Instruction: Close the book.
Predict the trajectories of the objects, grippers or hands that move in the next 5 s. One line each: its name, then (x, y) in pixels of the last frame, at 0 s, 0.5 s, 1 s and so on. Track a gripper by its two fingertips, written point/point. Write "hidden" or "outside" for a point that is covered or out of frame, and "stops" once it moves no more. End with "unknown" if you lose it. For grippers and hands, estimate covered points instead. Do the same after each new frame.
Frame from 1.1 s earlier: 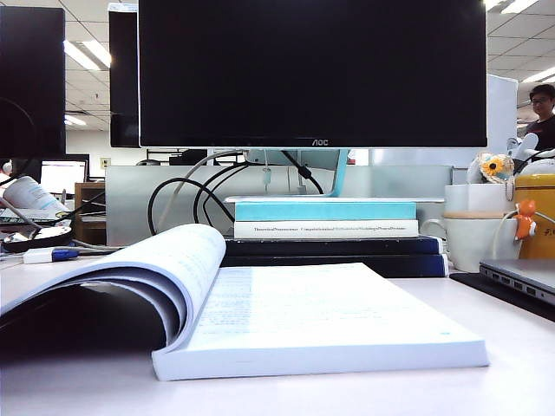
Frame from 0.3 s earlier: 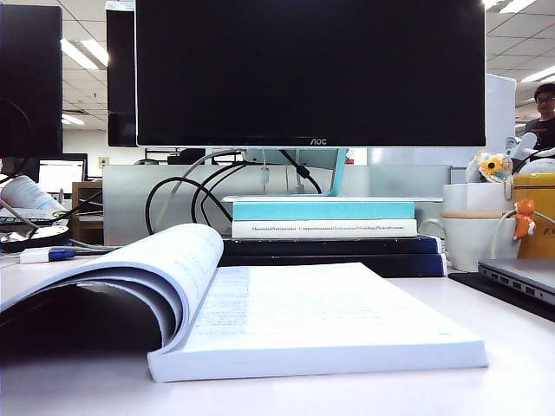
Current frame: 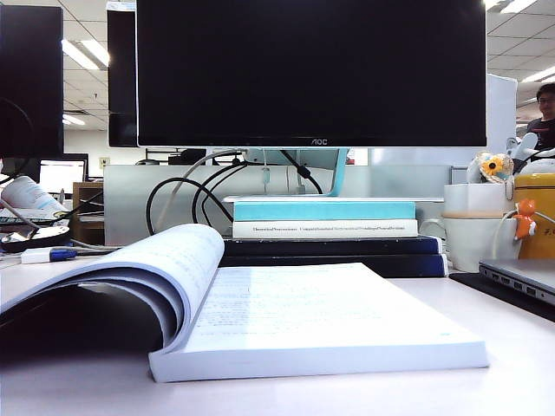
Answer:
blue paperback book: (245, 307) (245, 307) (245, 307) (245, 307) (245, 307) (245, 307) (258, 303) (309, 290) (312, 319) stops
robot's left gripper: outside outside (55, 26)/(55, 26) (57, 145)/(57, 145) (85, 193)/(85, 193) (76, 302)/(76, 302) (136, 289)/(136, 289) (273, 154)/(273, 154) (153, 77)/(153, 77) (11, 15)/(11, 15) outside
robot's right gripper: outside outside (467, 53)/(467, 53) (437, 59)/(437, 59) (437, 63)/(437, 63) (398, 86)/(398, 86) (396, 92)/(396, 92) (400, 96)/(400, 96) (439, 122)/(439, 122) outside outside

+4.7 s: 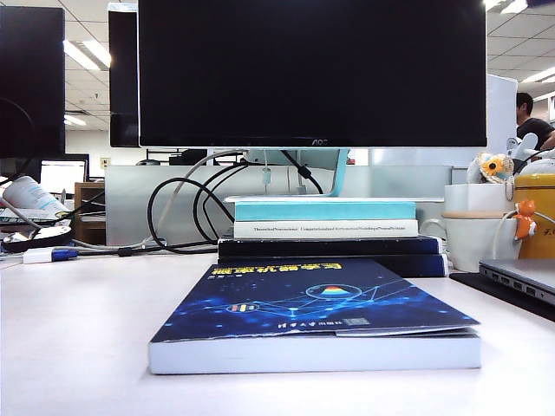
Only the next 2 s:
robot's right gripper: (535, 6)/(535, 6) outside outside outside outside

